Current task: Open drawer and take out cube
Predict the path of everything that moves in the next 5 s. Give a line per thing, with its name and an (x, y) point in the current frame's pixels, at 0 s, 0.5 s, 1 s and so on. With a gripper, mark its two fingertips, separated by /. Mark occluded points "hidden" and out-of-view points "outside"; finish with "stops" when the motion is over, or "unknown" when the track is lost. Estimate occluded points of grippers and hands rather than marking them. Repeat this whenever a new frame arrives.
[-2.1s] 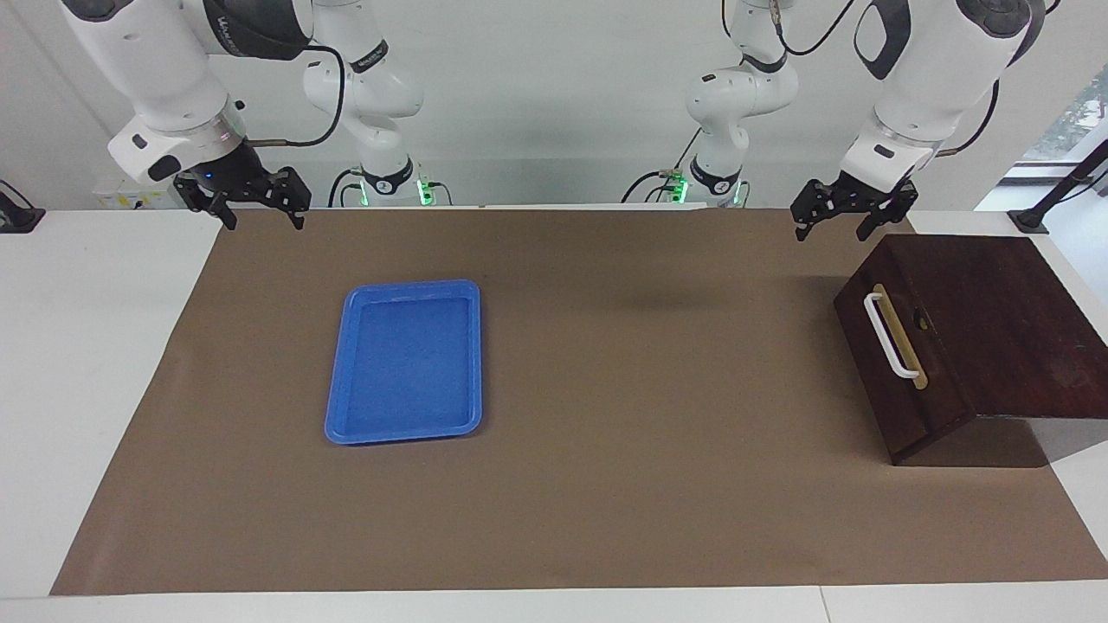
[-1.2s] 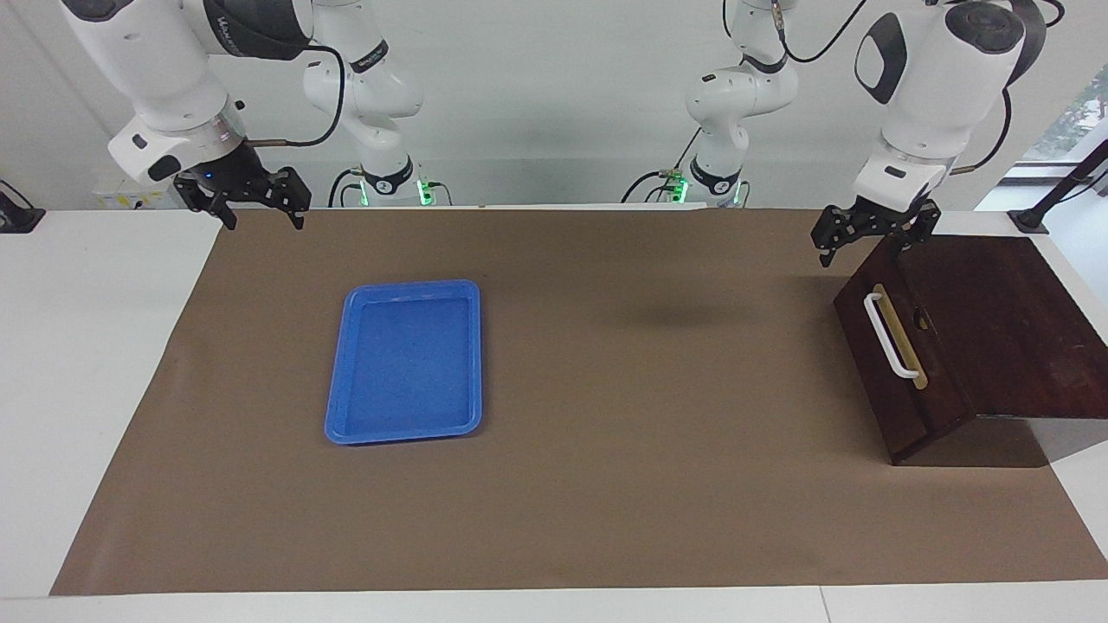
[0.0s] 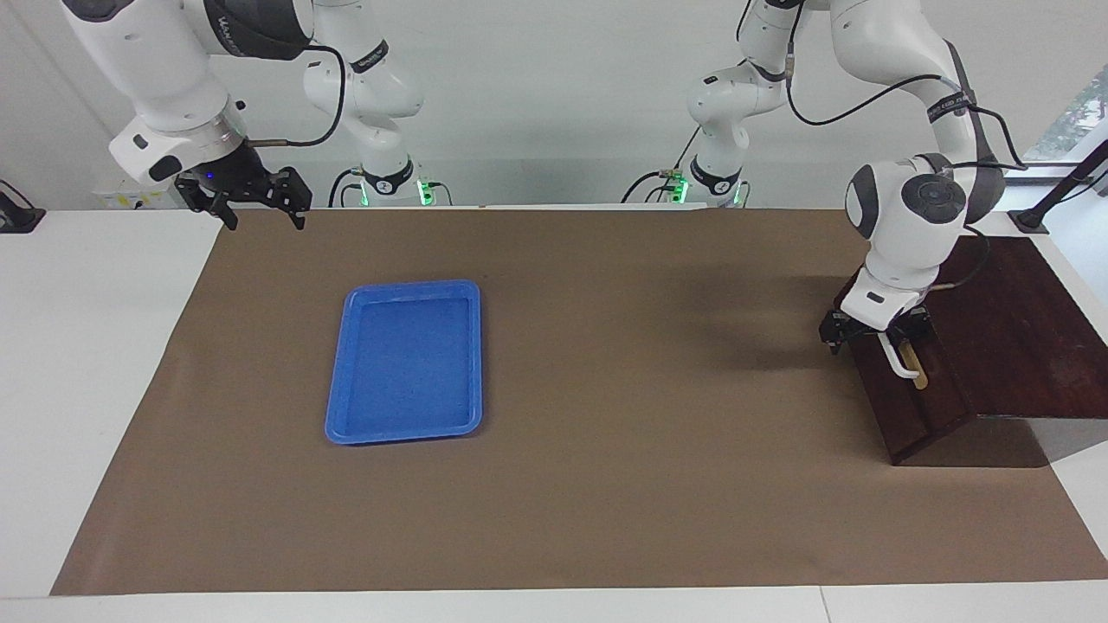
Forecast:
wooden drawer with white handle: (963, 344) (951, 344) (907, 343) (888, 341) stops
yellow cube: hidden hidden (876, 327) (855, 325) stops
robot's left gripper: (837, 351)/(891, 347) (820, 350)/(874, 348) (772, 345)/(826, 348) (752, 341)/(805, 345) (765, 322)/(822, 325) (812, 291)/(872, 286) (887, 287)/(931, 266) (877, 297)/(906, 267) (880, 318)/(884, 278) (882, 340)/(871, 297) (867, 348)/(856, 304)
robot's right gripper: (235, 224)/(298, 224) (235, 224)/(298, 224) (236, 224)/(298, 224) (236, 224)/(298, 224) (237, 224)/(299, 224) (245, 223)/(305, 226) (278, 221)/(331, 231) (326, 221)/(370, 240) (387, 232)/(418, 262) (416, 235)/(441, 270) (444, 252)/(464, 289)

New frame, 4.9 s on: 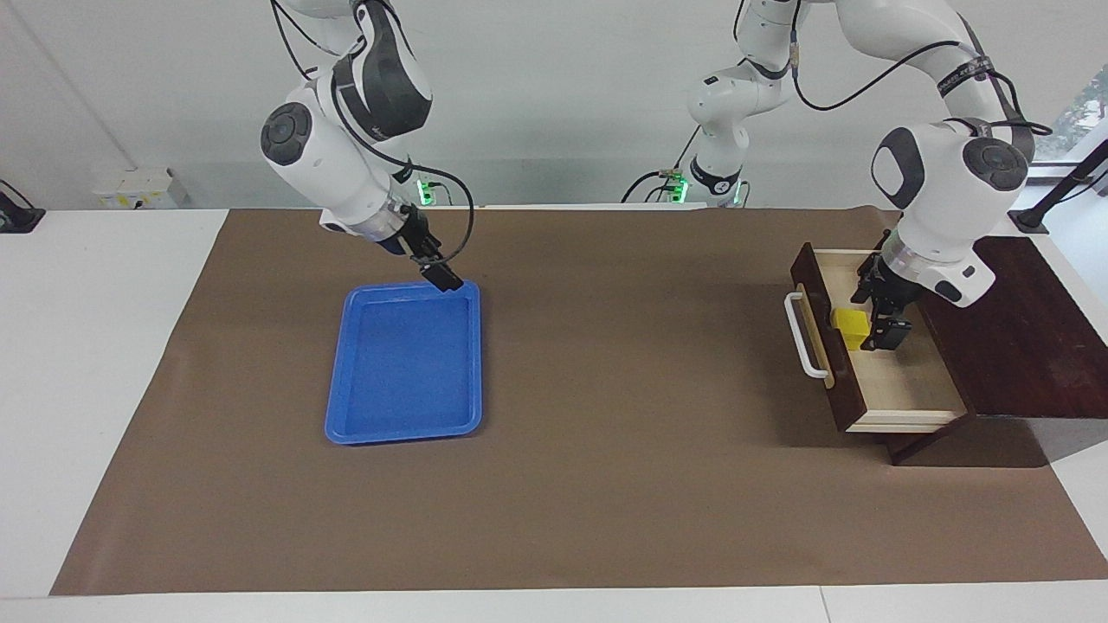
yellow cube: (850, 327) (850, 327) (848, 325) (849, 322) (860, 296) (736, 301) (658, 301) (645, 303) (639, 303) stops
robot's left gripper: (868, 347)/(858, 304) (865, 348)/(855, 305) (861, 347)/(852, 306) (861, 341)/(855, 316) (877, 314)/(870, 286) (744, 319)/(734, 291) (672, 318)/(663, 291) (662, 319)/(654, 293) (654, 319)/(646, 293) stops
robot's right gripper: (439, 250)/(460, 287) (463, 258)/(480, 295) (473, 257)/(488, 295) (484, 270)/(498, 309) (487, 269)/(501, 308) (515, 272)/(525, 313) (561, 275)/(573, 318) (599, 291)/(612, 336) (611, 283)/(627, 327) stops

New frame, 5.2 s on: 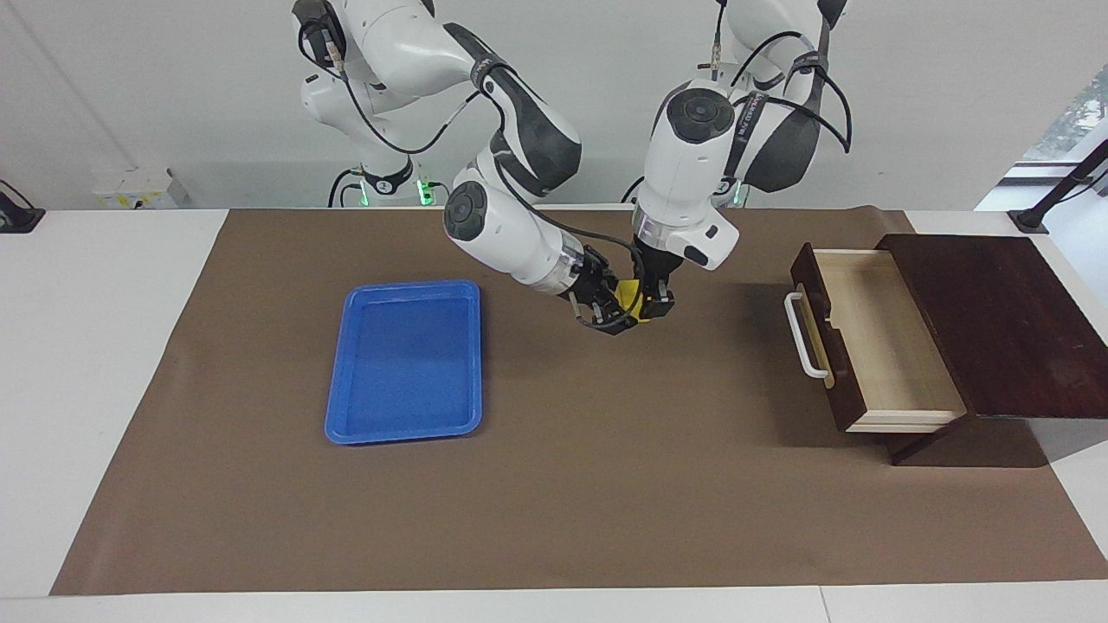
wooden drawer with white handle: (883, 341) (883, 341) (883, 341) (883, 341) (883, 341) (883, 341) (883, 341) (884, 341) (911, 342) (937, 343) (951, 344)
yellow cube: (630, 299) (628, 300) (628, 302) (623, 309) (591, 324) (497, 361) (434, 367) (403, 343) (399, 329) (419, 322) (446, 318)
robot's left gripper: (646, 317)/(639, 291) (645, 318)/(638, 292) (645, 318)/(637, 293) (652, 325)/(638, 280) (676, 329)/(666, 284) (739, 336)/(732, 292) (776, 338)/(768, 294) (814, 346)/(808, 302) (835, 347)/(832, 303) (880, 352)/(872, 309) (897, 350)/(886, 307)
robot's right gripper: (621, 291)/(631, 324) (622, 297)/(630, 324) (622, 298)/(629, 324) (612, 306)/(618, 333) (593, 319)/(597, 347) (488, 355)/(488, 385) (434, 363)/(435, 390) (400, 337)/(401, 363) (393, 324)/(395, 348) (415, 316)/(418, 339) (445, 315)/(449, 337)

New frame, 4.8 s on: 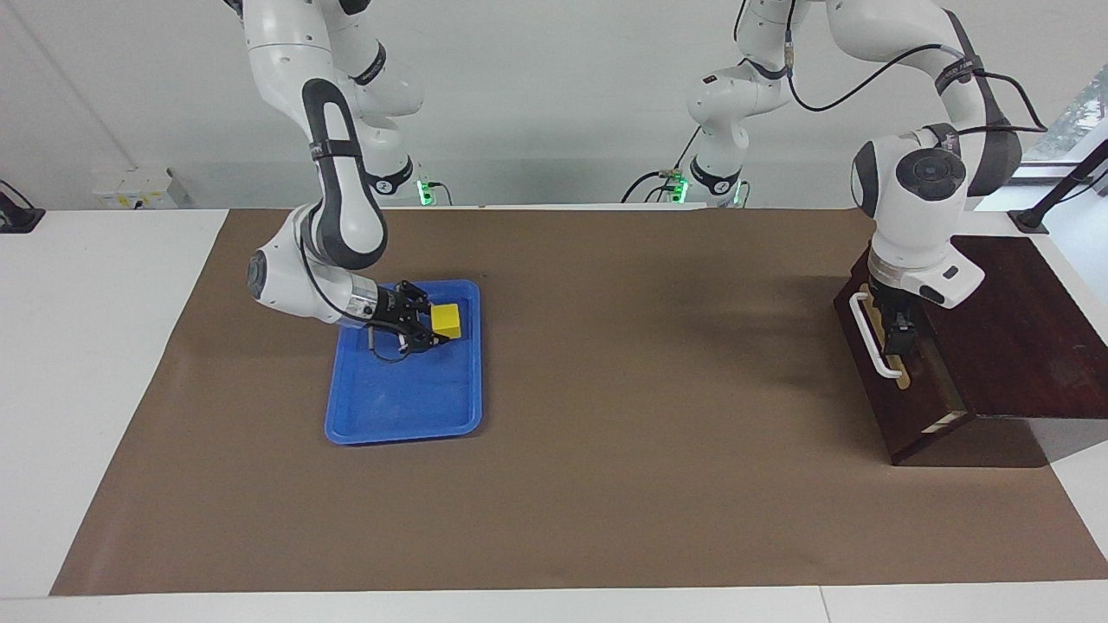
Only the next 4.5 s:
robot's left gripper: (892, 351)/(882, 307) (905, 350)/(894, 307) (907, 351)/(896, 308) (844, 358)/(840, 316) (778, 327)/(803, 293) (780, 273)/(828, 255) (831, 246)/(883, 232) (817, 246)/(872, 234) (826, 233)/(884, 225) (812, 228)/(870, 223)
robot's right gripper: (442, 317)/(445, 340) (444, 312)/(447, 334) (445, 311)/(447, 334) (439, 302)/(443, 340) (410, 292)/(422, 328) (319, 285)/(359, 301) (259, 245)/(319, 245) (253, 212)/(314, 212) (242, 235)/(304, 237) (234, 222)/(297, 225)

